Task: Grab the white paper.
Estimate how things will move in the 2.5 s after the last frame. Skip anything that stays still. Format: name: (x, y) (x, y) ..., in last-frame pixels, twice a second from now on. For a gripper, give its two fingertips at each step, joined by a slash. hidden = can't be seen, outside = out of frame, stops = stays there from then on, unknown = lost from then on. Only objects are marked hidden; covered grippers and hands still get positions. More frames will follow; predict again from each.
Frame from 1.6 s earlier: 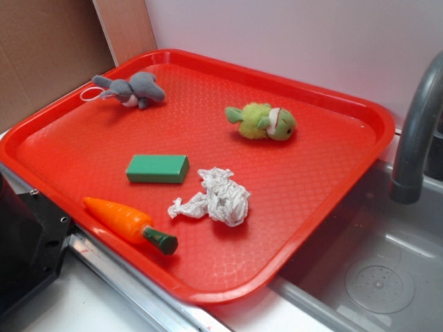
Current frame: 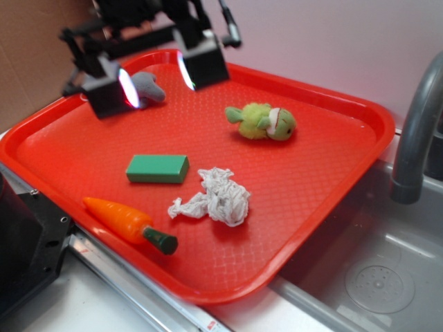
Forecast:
crumpled white paper: (217, 199) (217, 199) (228, 200) (229, 192) (202, 146) (156, 73)
robot's right gripper: (132, 114)/(204, 88) (192, 184)/(256, 162) (214, 212)/(274, 196) (226, 215)/(265, 204) (203, 148)/(226, 148) (158, 66)/(176, 68)

